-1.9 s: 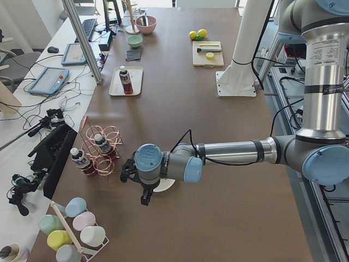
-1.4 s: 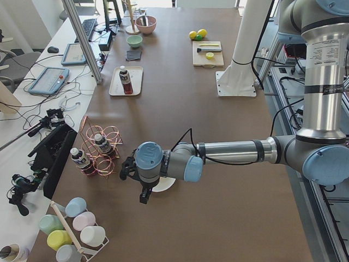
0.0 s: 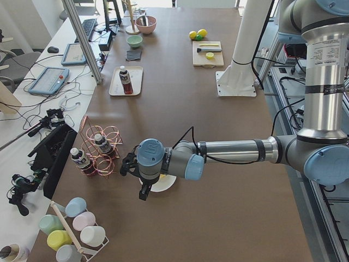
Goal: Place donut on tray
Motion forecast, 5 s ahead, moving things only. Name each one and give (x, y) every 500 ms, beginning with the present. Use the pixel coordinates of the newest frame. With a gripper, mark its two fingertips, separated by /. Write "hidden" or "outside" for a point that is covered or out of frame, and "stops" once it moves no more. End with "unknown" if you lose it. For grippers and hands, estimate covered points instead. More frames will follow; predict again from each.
white round plate: (158, 174) (158, 174) (158, 174) (158, 174) (158, 174) (158, 174) (159, 170) (162, 160) (159, 136) (161, 115) (166, 94)
yellow donut: (158, 169) (158, 169) hidden hidden (158, 169) (158, 169) (159, 166) (163, 158) (158, 133) (160, 112) (166, 93)
robot's left gripper: (145, 195)/(153, 176) (146, 191)/(154, 172) (146, 195)/(154, 176) (146, 197)/(153, 179) (148, 198)/(155, 182) (152, 199)/(157, 185) (156, 191)/(157, 187) (157, 180)/(157, 179) (154, 156)/(154, 156) (160, 128)/(160, 127) (168, 106)/(168, 105)
robot's right gripper: (173, 7)/(174, 2) (173, 6)/(173, 1) (174, 5)/(174, 1) (174, 7)/(174, 3) (171, 10)/(171, 6) (171, 10)/(171, 7) (171, 10)/(171, 7) (171, 10)/(171, 7) (171, 10)/(172, 7) (170, 13)/(171, 10) (169, 22)/(170, 19)

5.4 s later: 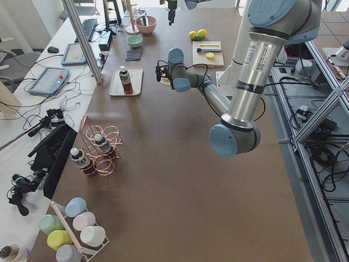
white round plate: (171, 78) (173, 69) (176, 59) (178, 53) stops
yellow donut: (170, 77) (173, 68) (176, 59) (178, 53) stops
robot's left gripper: (172, 87)/(172, 86) (180, 70)/(180, 70) (182, 64)/(182, 63) stops
robot's right gripper: (169, 27)/(172, 24) (171, 31)/(173, 29) (173, 37)/(175, 35) (178, 42)/(179, 40) (180, 47)/(182, 44) (180, 49)/(182, 46) (180, 51)/(182, 48) stops

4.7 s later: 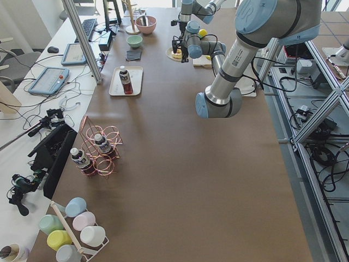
white round plate: (177, 54) (176, 54) (164, 54) (151, 53) (133, 59) (128, 66) (129, 73) stops
yellow donut: (178, 54) (176, 54) (164, 53) (151, 52) (133, 58) (128, 65) (129, 73) stops
robot's left gripper: (182, 63)/(182, 62) (182, 67)/(182, 62) (176, 78)/(179, 67) (164, 96)/(169, 85) (159, 107)/(165, 96) (159, 107)/(165, 96) (158, 108)/(165, 96) (158, 108)/(165, 97) (152, 123)/(160, 111) (140, 154)/(150, 139) (141, 193)/(154, 175)
robot's right gripper: (182, 50)/(182, 50) (182, 49)/(182, 49) (178, 47)/(178, 47) (161, 48)/(162, 48) (141, 56)/(142, 56) (136, 64)/(137, 64) (138, 70)/(141, 70) (136, 61)/(144, 60) (147, 38)/(152, 36) (159, 16)/(161, 11) outside

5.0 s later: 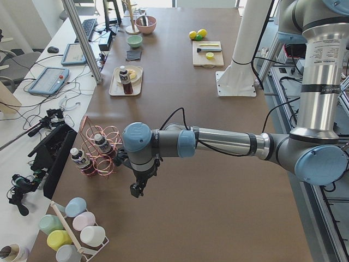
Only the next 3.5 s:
robot's left gripper: (141, 193)/(154, 175) (144, 214)/(156, 195) (145, 215)/(157, 195) (147, 207)/(156, 187) stops

